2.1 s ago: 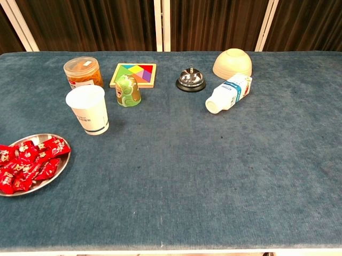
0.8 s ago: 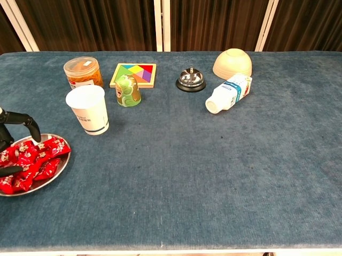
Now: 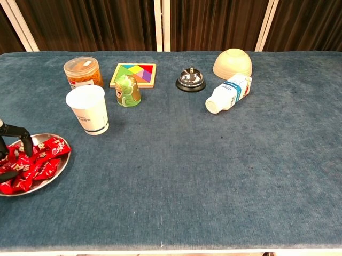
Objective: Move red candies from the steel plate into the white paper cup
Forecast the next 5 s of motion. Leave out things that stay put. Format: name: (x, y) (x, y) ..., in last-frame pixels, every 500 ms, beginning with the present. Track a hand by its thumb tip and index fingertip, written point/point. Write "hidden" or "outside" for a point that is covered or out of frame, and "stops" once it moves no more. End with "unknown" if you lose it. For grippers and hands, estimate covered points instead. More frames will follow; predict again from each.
red wrapped candy: (26, 158) (27, 156) (44, 81) (79, 83) hidden hidden hidden hidden hidden hidden hidden
red wrapped candy: (59, 147) (59, 147) (59, 147) (59, 147) (59, 147) (59, 147) (59, 147) (60, 147) (58, 146) (55, 144) (60, 125)
red wrapped candy: (18, 166) (22, 164) (28, 158) (28, 158) (28, 158) (28, 158) (28, 158) (28, 158) (27, 158) stops
red wrapped candy: (46, 145) (46, 145) (46, 145) (46, 145) (46, 145) (46, 145) (46, 145) (46, 144) (44, 142) (41, 141) (40, 142)
black and white robot hand: (17, 173)/(29, 155) (19, 164)/(26, 153) (43, 85)/(48, 74) (81, 86)/(84, 78) (84, 94)/(91, 85) (40, 91)/(54, 66) (33, 127)/(48, 103) (54, 155)/(69, 134) (53, 156)/(65, 139) (50, 151)/(59, 139) (56, 131)/(64, 120)

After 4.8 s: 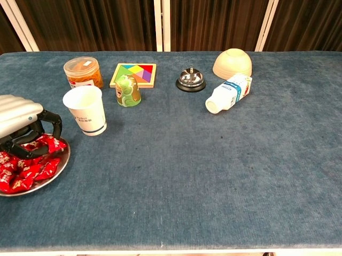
red wrapped candy: (53, 143) (71, 98) (81, 77) hidden hidden hidden hidden hidden hidden hidden hidden
red wrapped candy: (25, 159) (25, 159) (25, 159) (25, 159) (25, 159) (25, 159) (26, 159) (27, 159) (29, 157) (30, 130) (54, 82)
black and white robot hand: (48, 149)/(56, 139) (67, 103)/(75, 93) (80, 83)/(85, 72) (79, 96)/(85, 82) (57, 91)/(67, 68) (25, 131)/(42, 107) (21, 159)/(37, 139) (21, 163)/(32, 147) (22, 156)/(26, 148) (23, 129)/(26, 122) (46, 80)/(49, 72)

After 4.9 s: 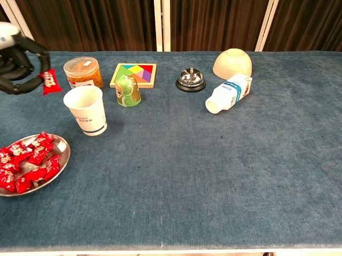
red wrapped candy: (50, 82) (69, 86) (81, 89) hidden hidden hidden hidden hidden hidden hidden hidden
red wrapped candy: (40, 153) (40, 153) (40, 153) (40, 153) (40, 153) (40, 153) (40, 153) (39, 153) (39, 152) (30, 104) (59, 93)
black and white robot hand: (42, 79)/(45, 71) (62, 83)/(65, 76) (73, 84)/(78, 77) (46, 81)/(57, 68) (13, 112)/(26, 91) (43, 158)/(58, 136) (38, 162)/(53, 140) (35, 164)/(48, 145) (36, 160)/(44, 146) (27, 111)/(36, 98) (56, 100)/(64, 87)

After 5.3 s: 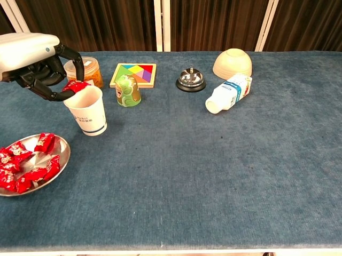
red wrapped candy: (76, 86) (84, 107) (84, 107) (84, 107) (84, 107) (84, 107) (84, 107) (84, 107) (84, 107) (84, 107) hidden
red wrapped candy: (45, 142) (45, 142) (45, 142) (45, 142) (45, 142) (44, 145) (36, 143) (29, 97) (71, 84) (78, 91) (87, 106)
black and white robot hand: (74, 93)/(80, 81) (73, 100)/(86, 74) (7, 110)/(19, 82) (20, 141)/(31, 117) (37, 155)/(45, 134) (38, 156)/(46, 139) (34, 149)/(40, 136) (27, 105)/(34, 90) (69, 90)/(75, 77) (73, 94)/(81, 79) (66, 90)/(79, 69)

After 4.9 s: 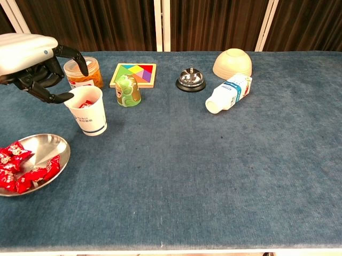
red wrapped candy: (4, 156) (4, 156) (4, 156) (4, 156) (4, 156) (7, 148) (24, 110) (65, 94) (81, 103) stops
red wrapped candy: (19, 151) (19, 151) (19, 151) (19, 151) (21, 151) (28, 146) stops
black and white robot hand: (74, 95)/(87, 75) (29, 102)/(42, 77) (0, 143)/(12, 116) (0, 160)/(14, 136) (0, 167)/(13, 149) (2, 156)/(11, 145) (20, 117)/(27, 105) (64, 100)/(69, 90) (67, 97)/(77, 81) (43, 96)/(58, 72) (22, 143)/(40, 123)

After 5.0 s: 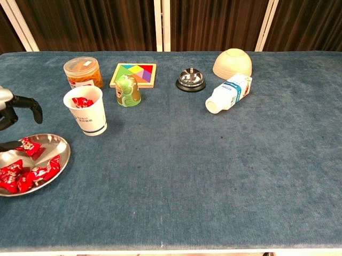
red wrapped candy: (27, 147) (27, 147) (24, 147) (38, 104) (69, 87) (86, 94) (87, 99) stops
black and white robot hand: (22, 143)/(40, 123) (26, 153)/(41, 134) (22, 153)/(30, 142) (36, 111)/(43, 99) (68, 93)/(75, 81) (83, 97)/(93, 82) (52, 93)/(66, 68) (6, 120)/(24, 90) (16, 169)/(35, 143) (22, 185)/(42, 159) (30, 185)/(47, 162)

